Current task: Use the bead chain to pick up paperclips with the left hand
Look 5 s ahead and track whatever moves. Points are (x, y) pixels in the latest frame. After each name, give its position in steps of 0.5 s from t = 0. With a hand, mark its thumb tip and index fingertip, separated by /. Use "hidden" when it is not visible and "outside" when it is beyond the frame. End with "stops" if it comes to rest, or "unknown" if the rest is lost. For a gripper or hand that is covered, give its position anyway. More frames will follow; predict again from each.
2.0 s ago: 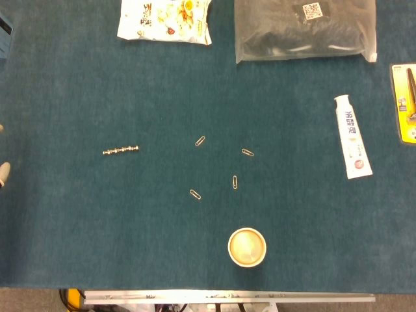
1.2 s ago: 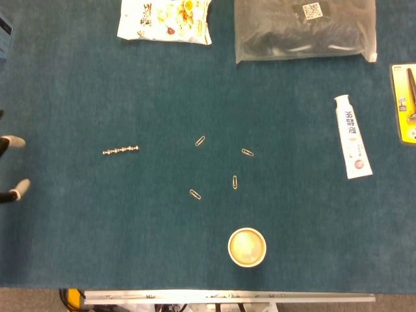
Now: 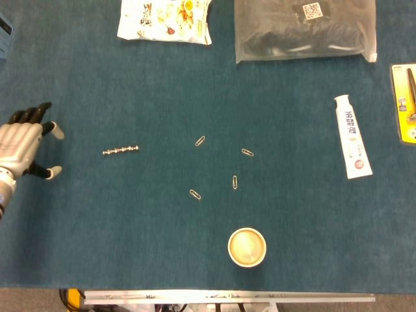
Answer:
left robot hand: (60, 168)/(62, 138) (79, 162)/(82, 133) (92, 161)/(93, 134) (104, 157)/(103, 126) (108, 157)/(109, 112) (108, 155)/(108, 110) (110, 152)/(109, 110) (113, 156)/(115, 122) (115, 159)/(116, 135) (114, 157)/(116, 138) (112, 154)/(112, 141)

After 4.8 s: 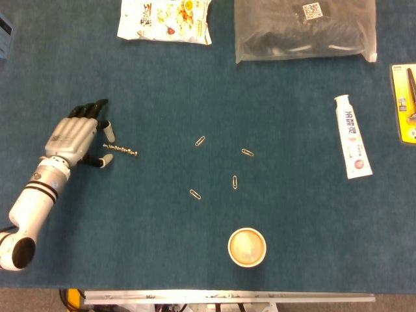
metal bead chain: (120, 150) (120, 150) (120, 149) (120, 149) (120, 148) (120, 145) (121, 144) (122, 149) (129, 160) (141, 173) (154, 184)
left robot hand: (112, 155)/(112, 141) (112, 153)/(112, 142) (113, 151)/(113, 143) (113, 150)/(113, 144) (113, 150)/(112, 145) (114, 150)/(112, 145) (116, 150)/(112, 144) (116, 154)/(112, 149) (122, 165)/(120, 158) (134, 177)/(132, 170) (146, 188)/(145, 180)

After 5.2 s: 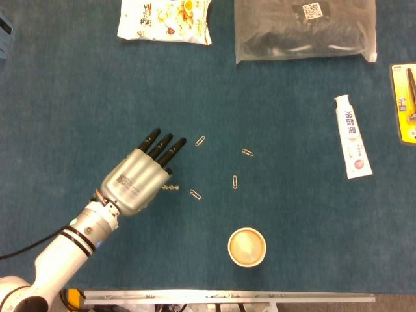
metal bead chain: (159, 187) (167, 188) (167, 188) (168, 193) (167, 196) (170, 195) (171, 191) (168, 183) (163, 170) (164, 157) (165, 149)
metal paperclip: (195, 194) (195, 194) (195, 194) (195, 194) (195, 194) (194, 194) (191, 194) (187, 186) (182, 173) (183, 160) (185, 151)
left robot hand: (151, 190)/(151, 183) (159, 191)/(159, 184) (159, 191)/(159, 184) (160, 195)/(161, 189) (159, 198)/(160, 192) (162, 197)/(163, 191) (163, 193)/(164, 187) (160, 185)/(161, 179) (155, 173)/(156, 166) (156, 161)/(156, 154) (158, 152)/(158, 146)

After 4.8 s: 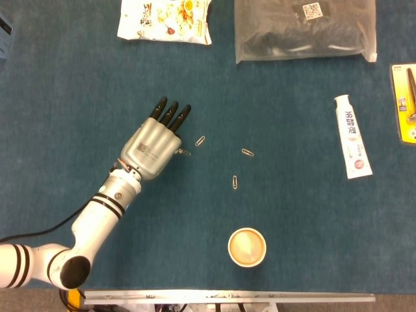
metal bead chain: (165, 151) (166, 146) (172, 143) (177, 142) (177, 142) (147, 131) (96, 137) (84, 141) (74, 145) stops
metal paperclip: (185, 153) (185, 148) (190, 144) (196, 144) (196, 144) (166, 131) (115, 132) (104, 135) (93, 144) stops
metal paperclip: (200, 141) (200, 141) (200, 141) (199, 141) (199, 143) (168, 130) (117, 131) (106, 134) (94, 144) stops
left robot hand: (157, 154)/(157, 148) (158, 150)/(158, 143) (164, 146)/(164, 140) (170, 146)/(170, 139) (170, 146)/(170, 139) (139, 135)/(138, 128) (89, 142)/(87, 136) (78, 146)/(75, 140) (68, 148)/(68, 141) (65, 144)/(70, 116) (27, 138)/(25, 126)

